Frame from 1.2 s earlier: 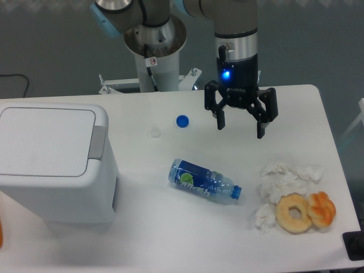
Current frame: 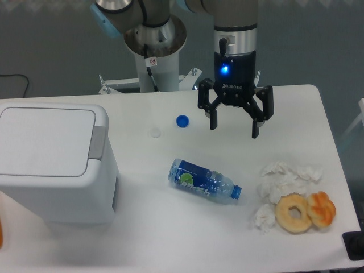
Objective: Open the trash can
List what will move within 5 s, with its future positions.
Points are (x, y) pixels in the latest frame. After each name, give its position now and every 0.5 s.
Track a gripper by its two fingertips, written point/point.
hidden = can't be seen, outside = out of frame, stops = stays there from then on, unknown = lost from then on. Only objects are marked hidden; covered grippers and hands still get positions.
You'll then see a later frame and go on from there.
white trash can lid: (45, 142) (45, 142) (45, 142) (45, 142) (45, 142) (45, 142) (45, 142) (45, 142) (45, 142) (45, 142) (27, 136)
gripper: (253, 137)/(215, 128) (251, 134)/(211, 128) (247, 132)/(204, 128) (228, 135)/(184, 130) (202, 138)/(156, 130) (182, 144)/(138, 135) (152, 153)/(108, 140) (141, 161)/(100, 147) (139, 161)/(99, 148) stops

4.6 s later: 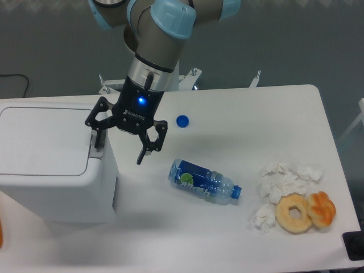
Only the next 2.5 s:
white trash can lid: (45, 142) (24, 135) (3, 128) (3, 125) (3, 128) (3, 128)
gripper: (137, 162)/(97, 148) (136, 161)/(97, 148) (136, 162)/(97, 148) (139, 162)/(99, 149) (164, 158)/(121, 146) (214, 153)/(171, 143)

